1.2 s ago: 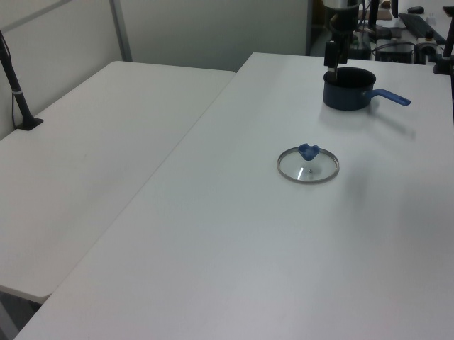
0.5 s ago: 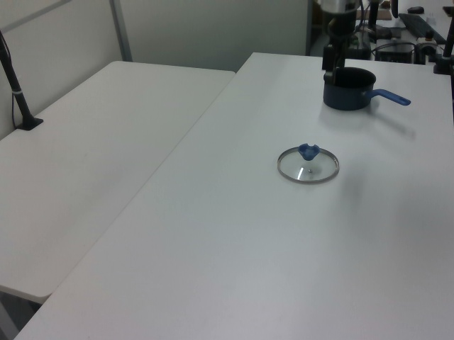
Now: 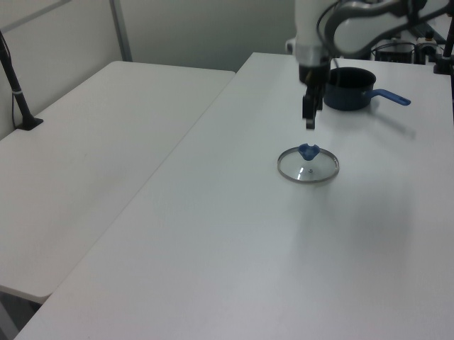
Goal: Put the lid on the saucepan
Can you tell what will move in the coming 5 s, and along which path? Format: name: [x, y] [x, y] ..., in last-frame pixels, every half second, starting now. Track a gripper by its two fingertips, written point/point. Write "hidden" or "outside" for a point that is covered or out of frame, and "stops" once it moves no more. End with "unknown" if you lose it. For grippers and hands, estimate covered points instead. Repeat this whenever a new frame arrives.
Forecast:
glass lid with blue knob: [309, 164] [309, 164] [309, 163] [307, 160] [315, 98] [333, 79] [344, 73] [347, 73] [350, 73] stops
robot gripper: [310, 128]/[318, 109] [310, 155]/[312, 136] [308, 159]/[311, 144] [306, 155]/[309, 145] [314, 93]/[318, 84] [333, 73]/[337, 65] [345, 67]/[349, 59] [348, 67]/[351, 59] [350, 69]/[354, 58] [333, 70]/[341, 56] [310, 77]/[322, 60]

